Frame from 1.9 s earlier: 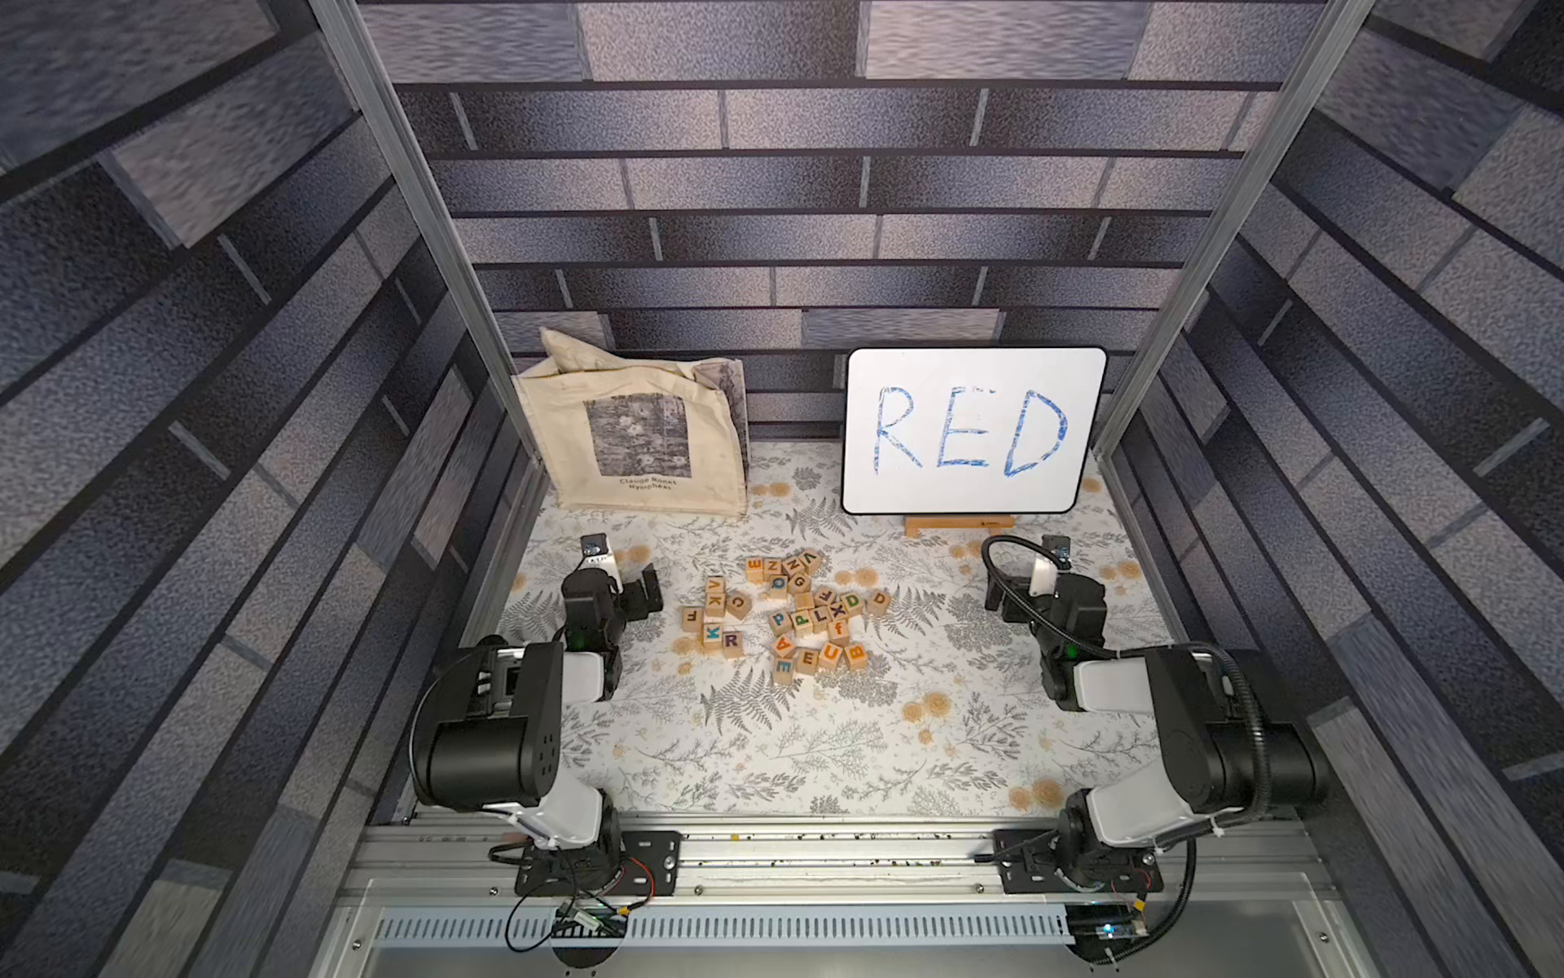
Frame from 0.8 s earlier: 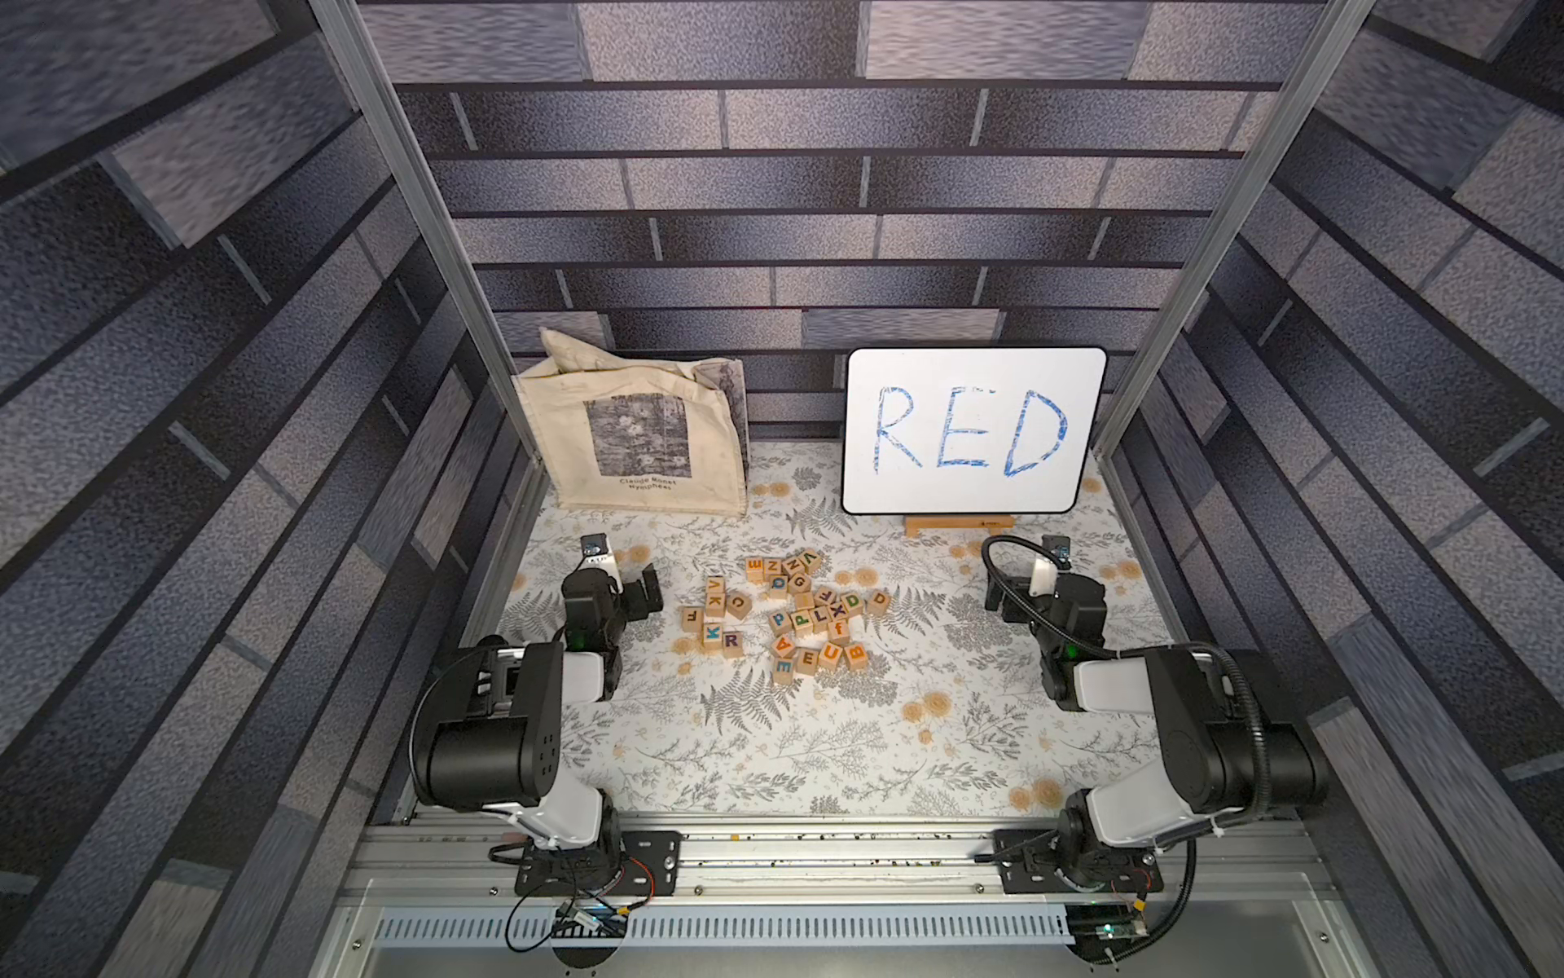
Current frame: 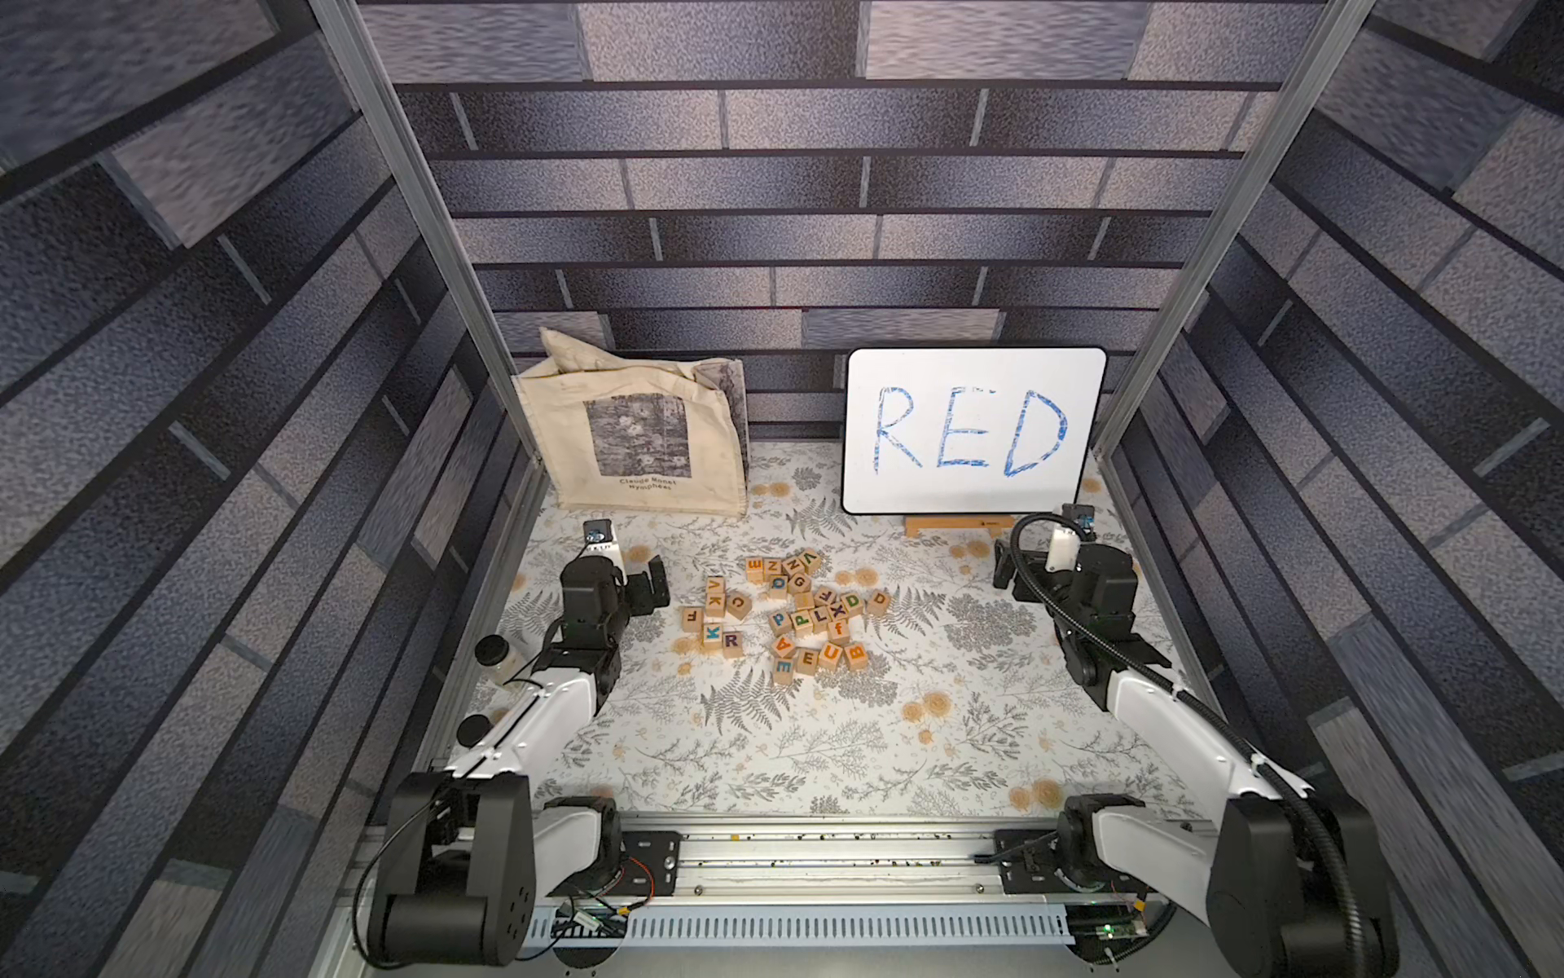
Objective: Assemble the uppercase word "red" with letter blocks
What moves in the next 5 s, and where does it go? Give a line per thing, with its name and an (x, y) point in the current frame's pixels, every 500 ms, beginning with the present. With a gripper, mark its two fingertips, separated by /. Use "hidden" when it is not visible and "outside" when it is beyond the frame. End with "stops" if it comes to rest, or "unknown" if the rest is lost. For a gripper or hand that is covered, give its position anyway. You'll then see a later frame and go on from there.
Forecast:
left gripper: (665, 599)/(643, 609) (691, 633)/(668, 640) (722, 664)/(698, 668) (749, 678)/(725, 681) (760, 685)/(736, 687) (760, 678)/(736, 680) (767, 661)/(740, 666) (777, 655)/(744, 660) (775, 652)/(740, 655) (762, 648)/(729, 650) (751, 644)/(722, 647)
right gripper: (997, 584)/(1019, 597) (988, 596)/(1015, 605) (970, 615)/(1002, 621) (929, 642)/(963, 643) (895, 664)/(930, 661) (883, 672)/(917, 667) (869, 668)/(903, 663) (861, 663)/(895, 658) stops

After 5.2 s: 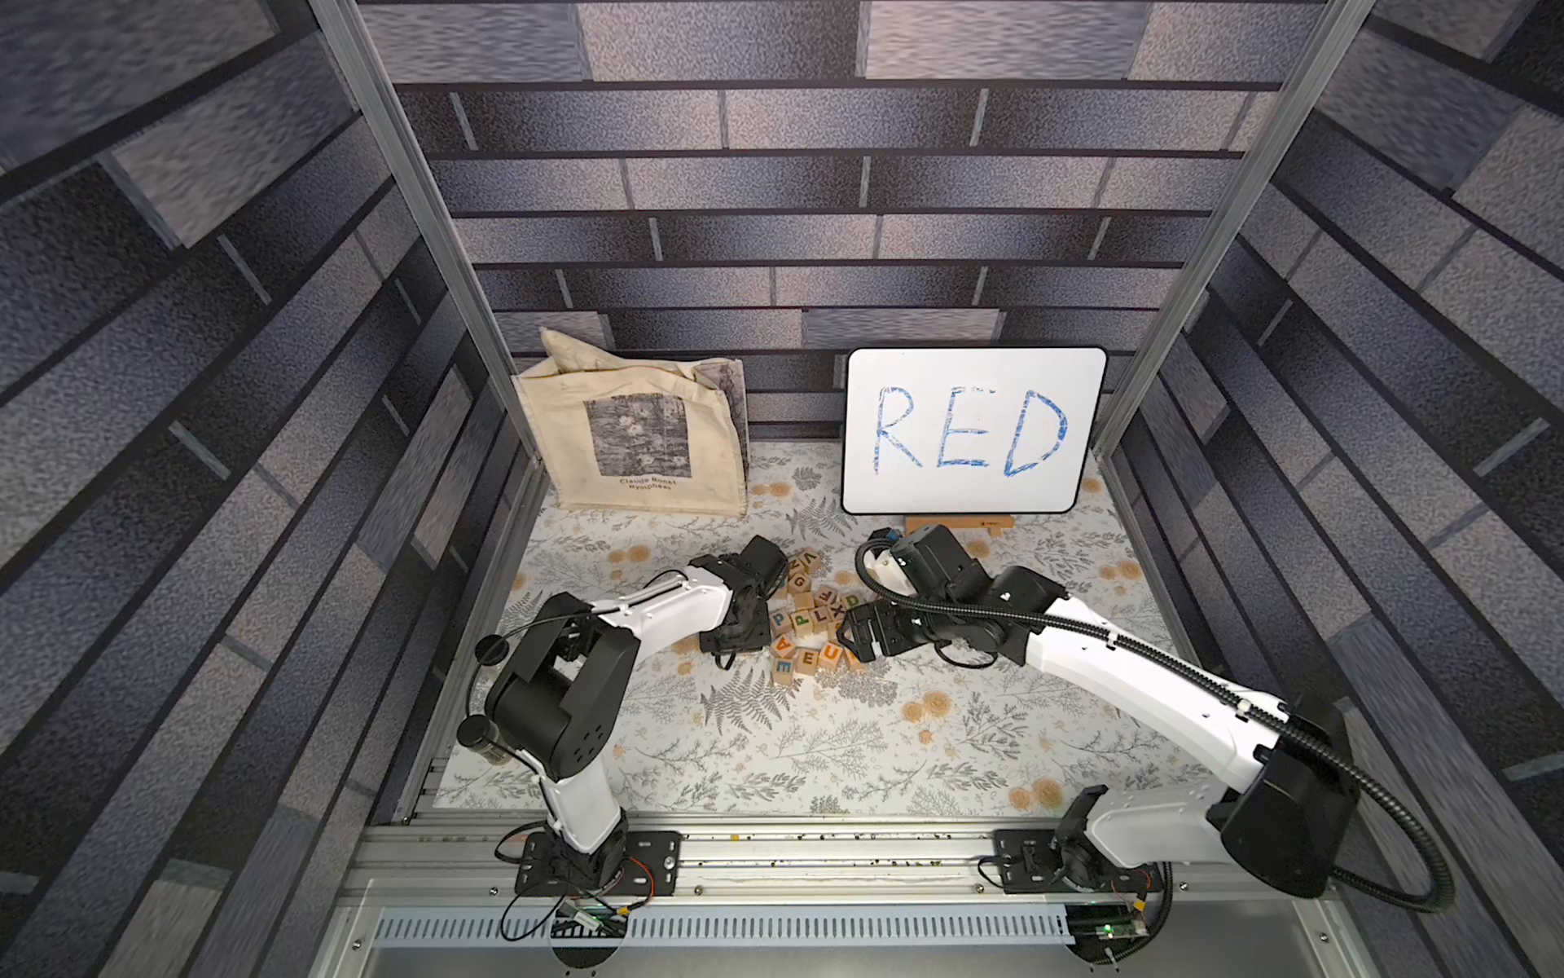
left gripper: (748, 643)/(721, 645) (757, 635)/(730, 638) (770, 619)/(743, 621) (800, 599)/(773, 601) (841, 598)/(814, 600) (888, 600)/(861, 603) (925, 596)/(899, 599) (946, 592)/(919, 597) (949, 604)/(923, 609) (953, 616)/(926, 621) (961, 621)/(934, 624)
right gripper: (855, 658)/(889, 653) (859, 657)/(893, 650) (865, 653)/(899, 648) (877, 655)/(911, 652) (900, 667)/(935, 663) (928, 689)/(962, 686) (951, 705)/(986, 703) (980, 707)/(1014, 709) (987, 704)/(1021, 708) stops

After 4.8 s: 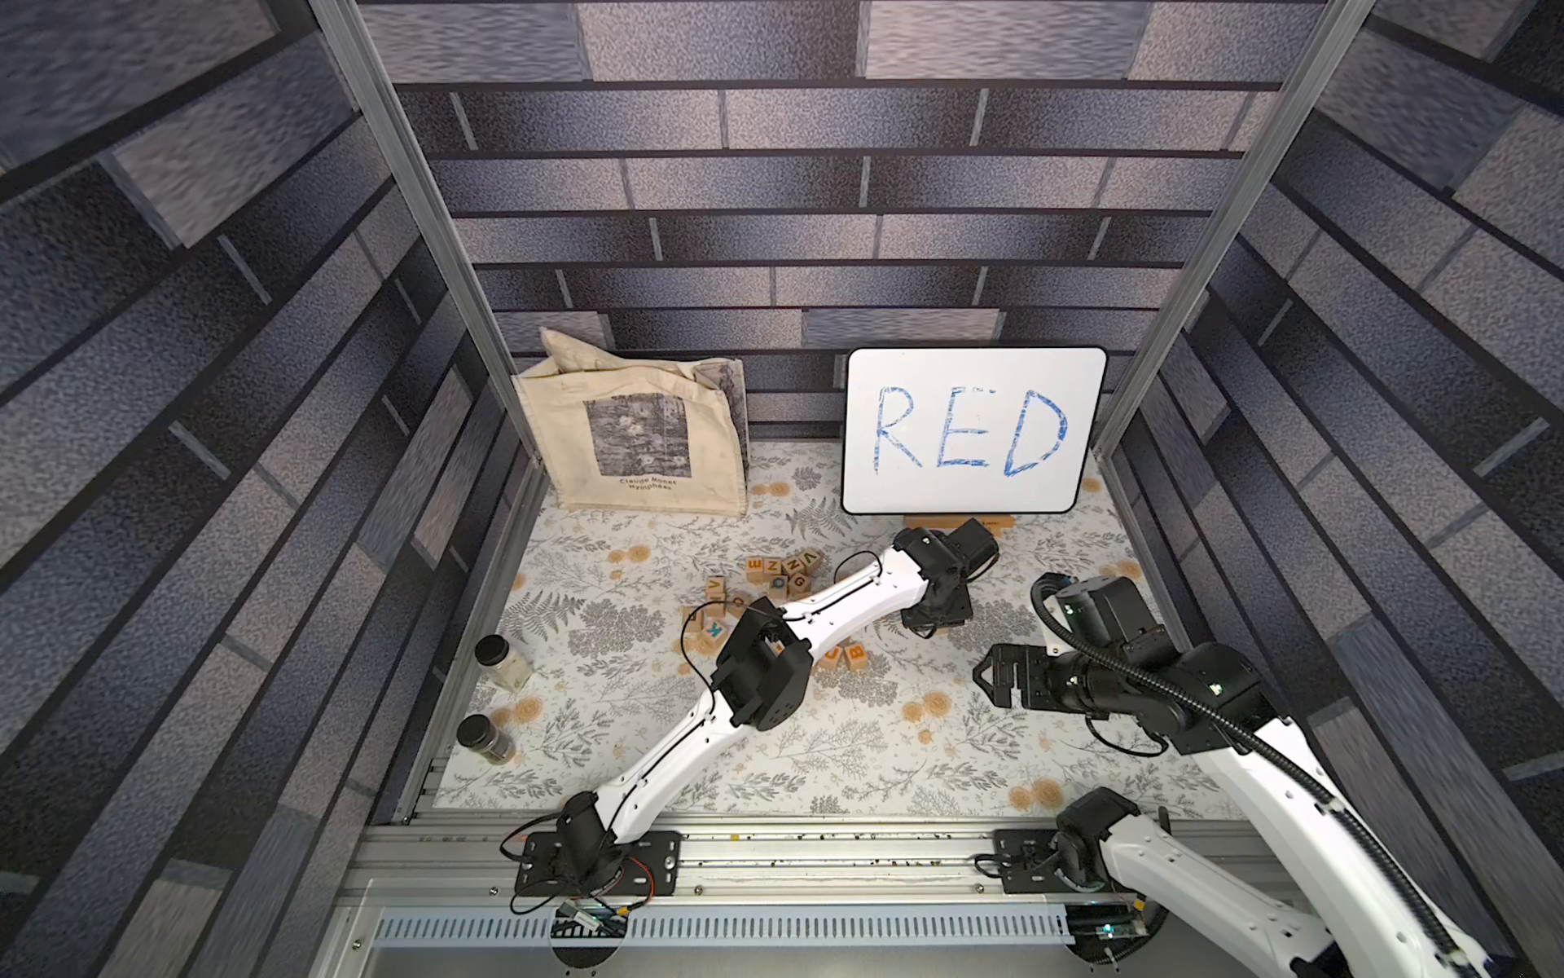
left gripper: (958, 619)/(931, 623) (965, 623)/(938, 626) (968, 623)/(941, 626) (975, 625)/(942, 629) (984, 627)/(939, 634) (992, 633)/(938, 641) (990, 636)/(934, 643) (987, 619)/(929, 626) (971, 597)/(920, 604) (930, 606)/(886, 611) (876, 620)/(839, 627)
right gripper: (995, 702)/(1029, 707) (995, 704)/(1029, 709) (995, 707)/(1029, 709) (995, 707)/(1029, 709) (995, 707)/(1029, 709) (995, 707)/(1029, 709) (990, 702)/(1024, 704) (980, 670)/(1017, 672) (968, 659)/(1005, 662) (960, 656)/(999, 659) (930, 657)/(968, 658)

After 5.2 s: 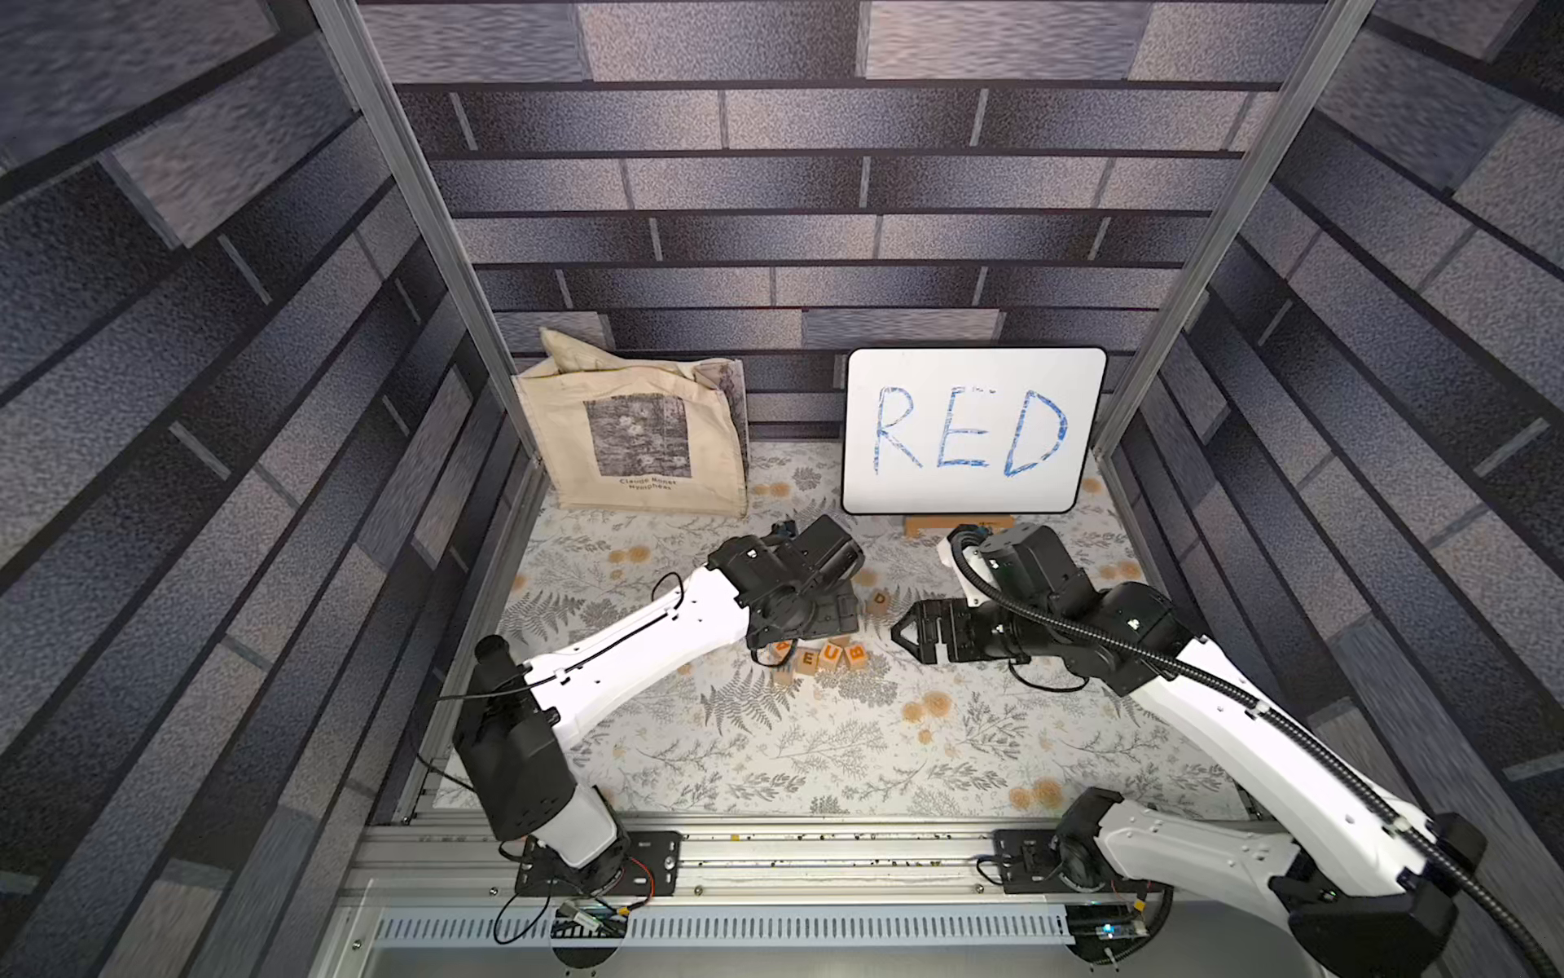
left gripper: (855, 626)/(821, 633) (789, 643)/(762, 653) (751, 673)/(724, 681) (721, 709)/(692, 716) (697, 740)/(666, 747) (692, 745)/(660, 753) (695, 741)/(664, 748) (699, 732)/(670, 739) (700, 722)/(670, 729) (700, 712)/(668, 721) (703, 707)/(671, 717)
right gripper: (916, 658)/(953, 658) (865, 663)/(899, 663) (825, 663)/(858, 664) (802, 672)/(833, 677) (791, 689)/(821, 696) (790, 692)/(822, 703) (791, 682)/(824, 695) (783, 674)/(823, 686) (782, 665)/(826, 677) (787, 656)/(823, 666) (794, 653)/(823, 660)

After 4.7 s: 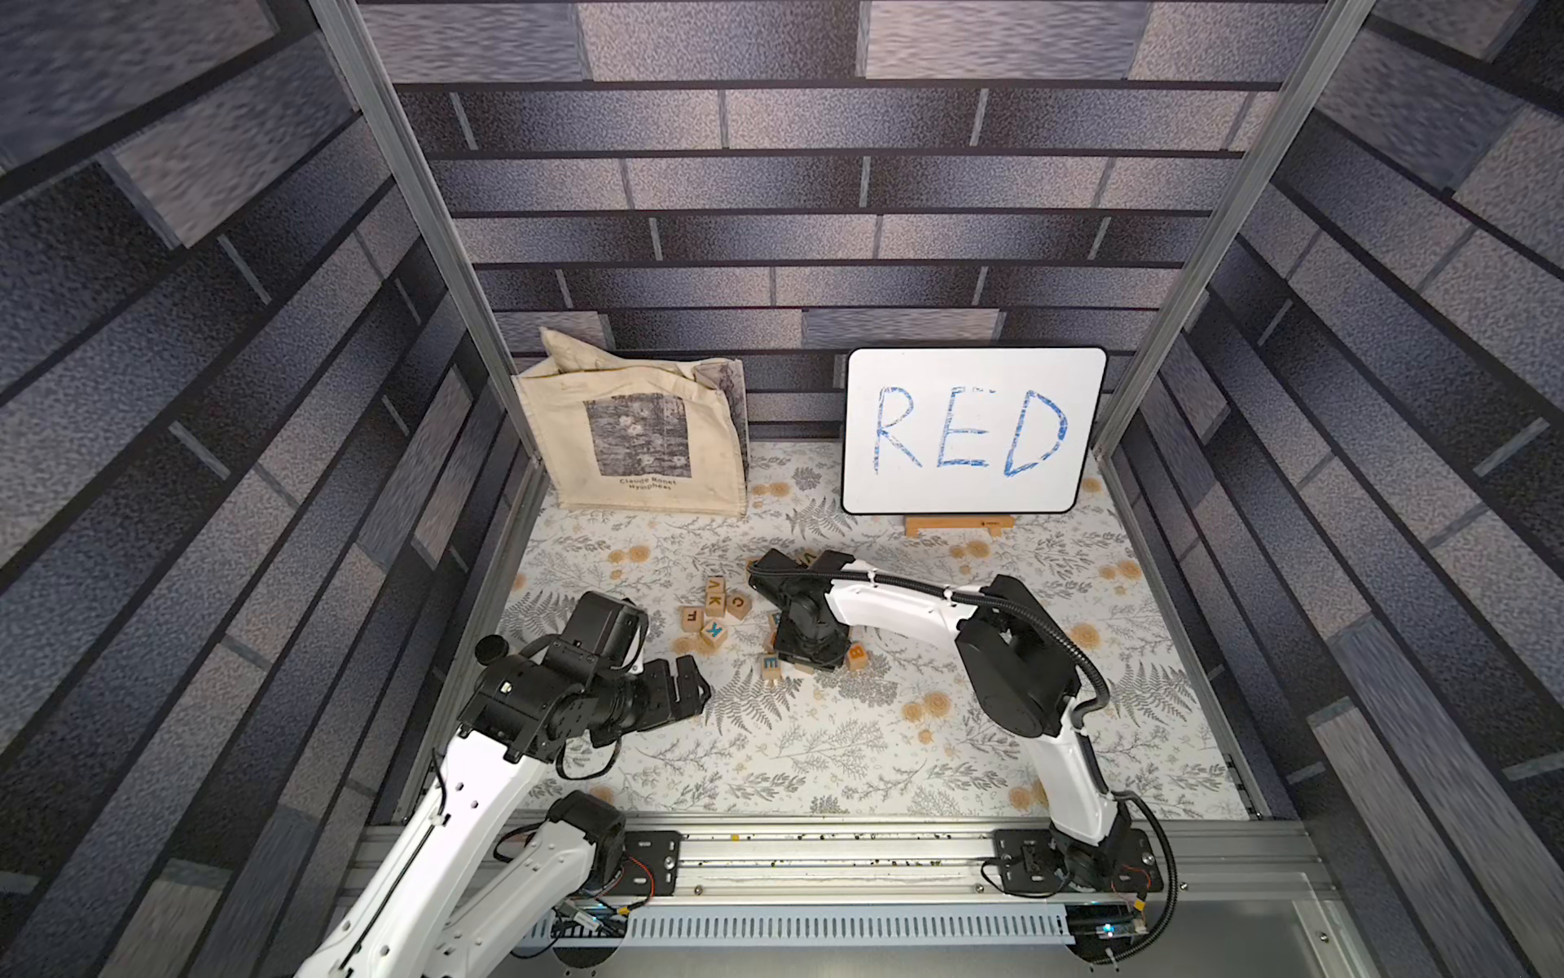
left gripper: (699, 709)/(667, 719) (706, 706)/(674, 715) (715, 699)/(683, 708) (729, 683)/(697, 690) (760, 646)/(728, 656) (795, 649)/(764, 656) (826, 645)/(794, 650) (853, 640)/(821, 644) (877, 636)/(846, 637) (898, 637)/(866, 636) (911, 645)/(880, 644)
right gripper: (792, 655)/(821, 663) (795, 652)/(825, 657) (803, 649)/(832, 654) (813, 648)/(843, 653) (824, 648)/(853, 650) (843, 638)/(872, 638) (878, 622)/(907, 624) (909, 614)/(939, 617) (938, 611)/(968, 613) (958, 610)/(987, 612) (963, 612)/(992, 615)

